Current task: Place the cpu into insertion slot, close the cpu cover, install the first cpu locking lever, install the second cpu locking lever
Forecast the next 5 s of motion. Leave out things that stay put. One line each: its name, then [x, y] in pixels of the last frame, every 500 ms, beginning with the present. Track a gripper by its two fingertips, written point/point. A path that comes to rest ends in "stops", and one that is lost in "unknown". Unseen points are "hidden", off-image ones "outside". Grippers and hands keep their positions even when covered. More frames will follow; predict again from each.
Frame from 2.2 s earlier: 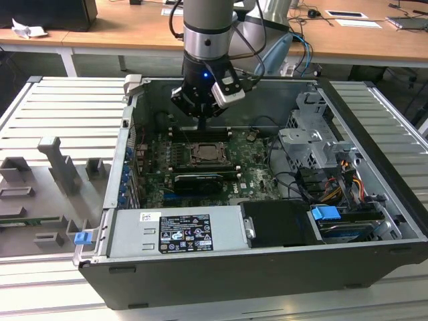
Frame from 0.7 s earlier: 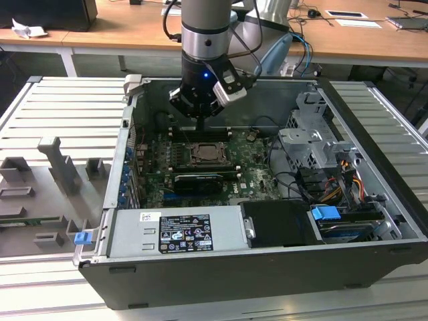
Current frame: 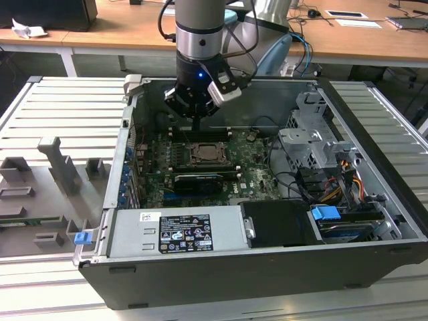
gripper: [196, 132]/[196, 132] [194, 132]/[194, 132] [190, 132]/[189, 132] [181, 132]/[181, 132] [175, 133]/[175, 133] [172, 132]/[172, 132] [173, 130]/[172, 130] [177, 130]/[177, 130] [179, 131]/[179, 131] stops

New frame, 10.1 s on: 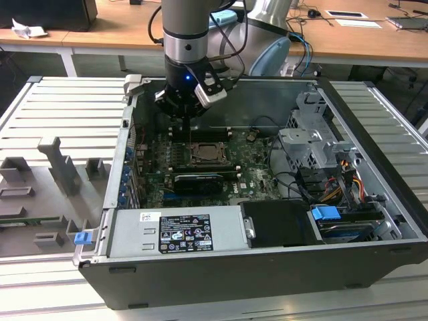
metal CPU locking lever: [191, 134] [192, 134] [194, 135] [197, 135] [200, 136] [203, 137] [205, 137] [205, 137] [205, 137] [205, 139] [206, 141]
gripper: [186, 132]/[186, 132] [188, 132]/[188, 132] [190, 132]/[190, 132] [193, 132]/[193, 132] [197, 132]/[197, 132] [197, 134]/[197, 135] [198, 135]/[198, 135] [202, 137]/[201, 137] [205, 137]/[205, 137] [208, 137]/[208, 137] [211, 138]/[211, 138]

